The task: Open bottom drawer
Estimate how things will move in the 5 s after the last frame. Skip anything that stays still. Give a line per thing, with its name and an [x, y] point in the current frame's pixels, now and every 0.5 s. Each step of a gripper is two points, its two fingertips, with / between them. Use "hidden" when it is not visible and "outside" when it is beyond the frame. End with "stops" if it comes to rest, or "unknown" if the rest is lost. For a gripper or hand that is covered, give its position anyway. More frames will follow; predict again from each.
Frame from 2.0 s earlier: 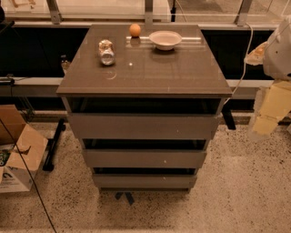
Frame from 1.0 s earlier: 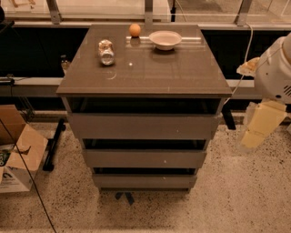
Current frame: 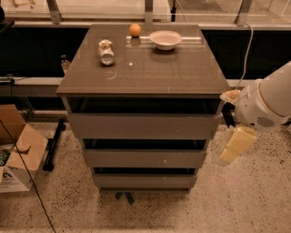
robot gripper with yellow fingers: [221, 97]/[221, 164] [216, 102]/[212, 169] [209, 108]/[201, 174] [203, 122]/[191, 183] [199, 132]/[185, 188] [197, 139]/[183, 193] [194, 141]/[181, 194] [190, 146]/[179, 199] [186, 152]/[176, 202] [184, 156]/[172, 204] [184, 159]/[171, 204]

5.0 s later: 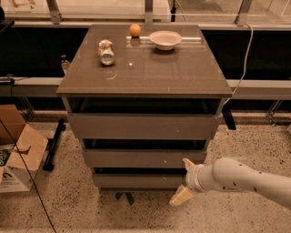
robot gripper with yellow fingers: [184, 159]/[171, 204] [184, 160]/[171, 204] [184, 163]/[170, 206] [184, 165]/[170, 206] [185, 166]/[170, 206] [185, 167]/[170, 205] [186, 169]/[169, 205] [186, 170]/[168, 204] [186, 171]/[168, 202] [186, 171]/[168, 200] [185, 170]/[167, 198]

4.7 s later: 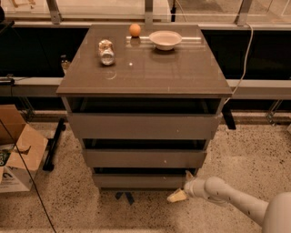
robot gripper with yellow fingers: [186, 171]/[168, 200] [184, 170]/[167, 197] [180, 170]/[166, 192] [177, 172]/[168, 186] [180, 185]/[178, 188] [179, 196]/[176, 203] [180, 189]/[173, 211] [181, 177]/[170, 213] [177, 174]/[168, 211] [175, 174]/[166, 209] [174, 178]/[168, 204]

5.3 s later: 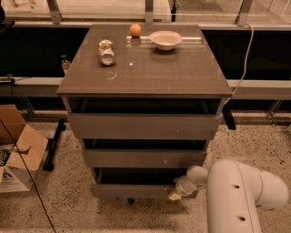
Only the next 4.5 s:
grey bottom drawer: [145, 182] [144, 185] [144, 186] [144, 186] [144, 188] [144, 191] [144, 195] stops
robot gripper with yellow fingers: [174, 181]/[170, 198] [174, 185]/[169, 207] [176, 180]/[170, 212] [176, 180]/[169, 214] [175, 189]/[170, 215] [176, 199]/[172, 216] [177, 207]/[173, 221] [177, 206]/[173, 224] [177, 203]/[170, 230] [180, 204]/[174, 231]

